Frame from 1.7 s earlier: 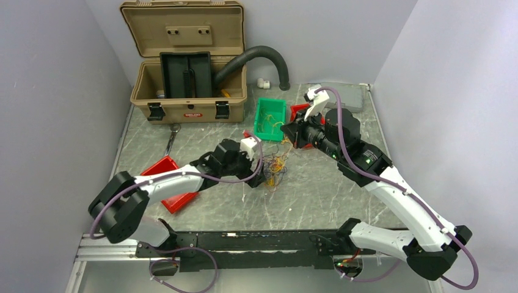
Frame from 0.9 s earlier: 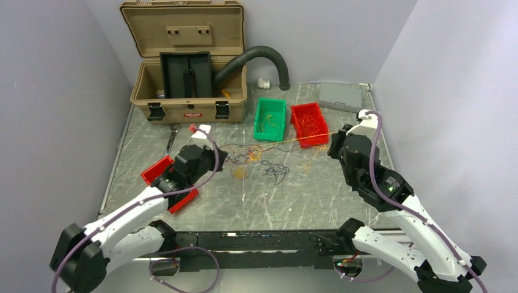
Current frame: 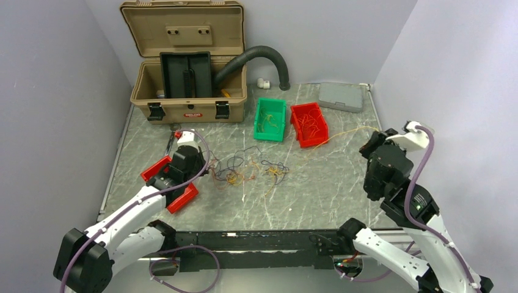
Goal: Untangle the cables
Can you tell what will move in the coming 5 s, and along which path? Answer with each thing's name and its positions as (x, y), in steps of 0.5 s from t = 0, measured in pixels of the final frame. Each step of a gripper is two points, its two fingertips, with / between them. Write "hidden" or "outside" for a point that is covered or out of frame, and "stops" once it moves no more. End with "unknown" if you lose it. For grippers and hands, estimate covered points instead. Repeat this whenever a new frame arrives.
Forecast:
yellow cable: (303, 154) (295, 152) (295, 136) (298, 129) (303, 112) (301, 112) (300, 112) (300, 117) (299, 132) (299, 163) (307, 173)
robot's left gripper: (205, 162)/(205, 162) (207, 160)/(229, 163) (223, 157)/(243, 164) (246, 158)/(262, 170) (252, 159)/(267, 172) (246, 153)/(261, 166) (237, 159)/(253, 174) (237, 156)/(254, 167) (252, 154)/(252, 154) (227, 156)/(227, 156) (234, 161)/(234, 161)
robot's right gripper: (376, 131)/(376, 131) (341, 128)/(341, 128) (332, 104)/(332, 104) (324, 97)/(324, 97) (337, 77)/(338, 77) (334, 74)/(335, 74) (332, 74)/(333, 74) (331, 75)/(332, 75) (333, 78)/(333, 78) (350, 149)/(353, 151) (309, 157)/(331, 159)

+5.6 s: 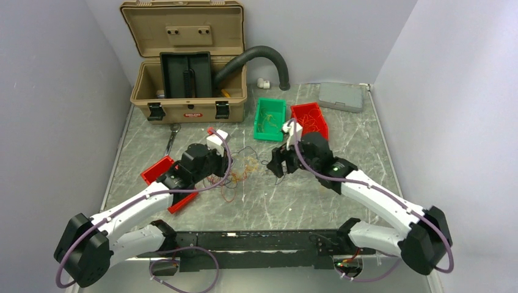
yellow cable: (295, 172) (291, 171) (287, 170) (305, 162) (319, 174) (325, 182) (330, 183) (330, 183) (327, 182) (324, 179) (325, 175)
tangle of multicoloured cables: (233, 173) (233, 173) (232, 173) (223, 173) (220, 174) (222, 174) (224, 174) (227, 174) stops
robot's left gripper: (232, 160)/(232, 160) (231, 159)/(231, 159) (229, 159)/(229, 159) (208, 158)/(208, 158) (211, 159)/(211, 159) (219, 161)/(219, 161) (225, 161)/(225, 161) (227, 163)/(227, 163) (225, 166)/(225, 166) stops
robot's right gripper: (267, 166)/(281, 155) (259, 175)/(269, 162) (263, 169)/(263, 168) (299, 149)/(299, 149) (308, 155)/(308, 155) (319, 158)/(340, 169) (339, 160)/(357, 176) (352, 163)/(369, 184) (338, 186)/(351, 208) (334, 182)/(341, 204) (338, 184)/(338, 184)

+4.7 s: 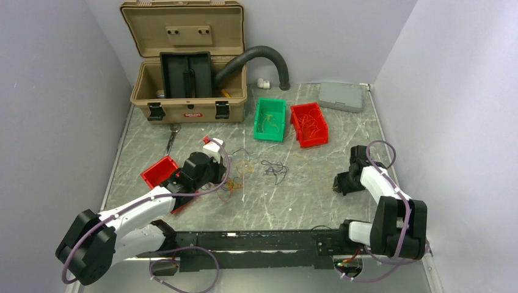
yellow cable: (322, 176) (319, 163) (301, 140) (285, 128) (276, 116) (267, 114) (264, 121) (265, 112) (268, 104) (269, 113) (267, 121)
robot's left gripper: (226, 168)/(226, 168) (224, 166)/(224, 166) (218, 162)/(218, 162) stops
robot's right gripper: (335, 189)/(336, 190) (336, 163)/(336, 163) (308, 133)/(308, 134) (294, 112)/(294, 112) (295, 92)/(295, 92) (287, 84)/(287, 84) (272, 107)/(272, 107) (272, 91)/(272, 91) (286, 53)/(286, 53) (288, 71)/(288, 71) (265, 98)/(265, 98)

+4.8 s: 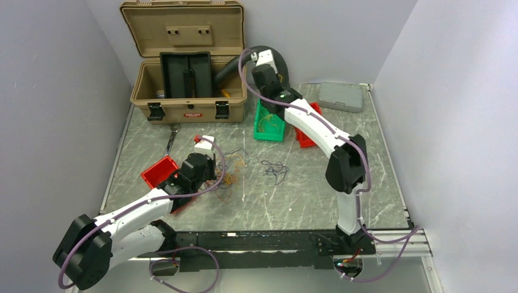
tangle of multicoloured cables: (226, 174) (226, 174) (226, 174) (226, 174) (226, 174) (226, 174) (227, 174) (232, 175) (240, 185) (252, 194) (249, 191)
robot's left gripper: (215, 162)/(215, 162) (215, 162)/(215, 162) (214, 162)/(214, 162) (214, 162)/(214, 162) (214, 162)/(214, 162) (215, 162)/(215, 162) (216, 163)/(216, 163) (226, 168)/(226, 168) (242, 166)/(242, 166) (251, 164)/(251, 164) (236, 162)/(236, 162)
robot's right gripper: (273, 88)/(273, 88) (266, 109)/(266, 109) (277, 109)/(277, 109) (268, 112)/(268, 112) (264, 107)/(275, 107) (270, 97)/(282, 96) (277, 131)/(291, 128) (285, 150)/(301, 145) (285, 162)/(299, 156) (278, 169)/(289, 162) (274, 162)/(294, 159)

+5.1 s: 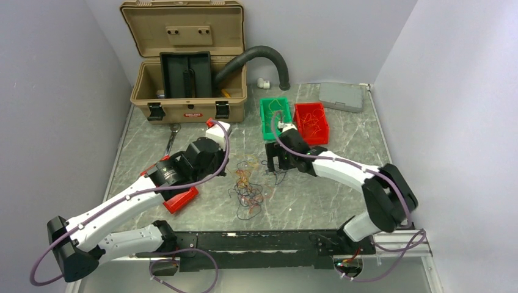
dark purple cable: (274, 171) (275, 170) (276, 164) (278, 159) (279, 155) (281, 152) (244, 141) (220, 154) (197, 168) hidden hidden
red plastic bin: (170, 185) (170, 185) (170, 185) (175, 180) (182, 174) (188, 169) stops
robot's left gripper: (227, 159)/(228, 159) (194, 152)/(217, 153) (173, 165)/(195, 153) (176, 178)/(190, 165) (191, 162)/(196, 157) (195, 156)/(202, 150) (162, 148)/(179, 133) (137, 154)/(157, 139) (156, 156)/(180, 147) (204, 166)/(224, 167) (215, 170)/(234, 175)
robot's right gripper: (268, 165)/(290, 161) (273, 170)/(286, 167) (281, 160)/(282, 160) (287, 152)/(287, 152) (290, 148)/(291, 148) (284, 140)/(284, 139) (246, 133)/(246, 133) (182, 134)/(190, 128) (222, 152)/(238, 142) (264, 177)/(273, 172) (260, 184)/(268, 179)

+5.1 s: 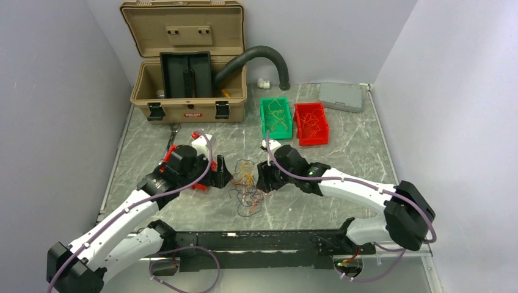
tangle of multicoloured cables: (249, 189) (250, 187) (253, 185) (259, 180) (260, 177) (254, 179) (258, 181) (287, 182) (306, 182) stops
robot's left gripper: (213, 171)/(232, 176) (209, 175)/(228, 179) (218, 182)/(234, 186) (231, 191)/(236, 192) (216, 172)/(216, 172) (213, 174)/(213, 174) (210, 170)/(210, 170) (174, 162)/(174, 162) (166, 163)/(166, 163) (202, 163)/(217, 165) (236, 168)/(256, 179)
robot's right gripper: (257, 186)/(266, 180) (251, 179)/(253, 178) (256, 168)/(256, 168) (260, 169)/(261, 169) (304, 163)/(318, 170) (277, 166)/(296, 165) (265, 181)/(276, 179) (314, 168)/(315, 169) (335, 170)/(336, 171) (315, 164)/(331, 172) (306, 166)/(326, 172)

